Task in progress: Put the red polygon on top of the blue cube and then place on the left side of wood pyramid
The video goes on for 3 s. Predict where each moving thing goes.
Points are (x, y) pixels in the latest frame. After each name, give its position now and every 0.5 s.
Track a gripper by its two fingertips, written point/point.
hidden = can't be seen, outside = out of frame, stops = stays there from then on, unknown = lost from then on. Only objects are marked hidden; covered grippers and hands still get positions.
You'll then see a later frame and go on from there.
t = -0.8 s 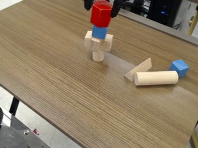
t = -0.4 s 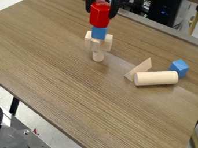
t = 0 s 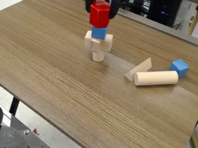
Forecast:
red hexagonal block: (100, 15) (101, 9) (102, 3) (128, 10) (148, 27) (159, 42) (152, 44)
black robot gripper: (89, 11)/(110, 18) (90, 6)/(112, 12) (91, 0)/(113, 6) (117, 6)/(139, 14) (139, 21)/(157, 33) (151, 36)/(167, 48) (144, 38)/(160, 50)

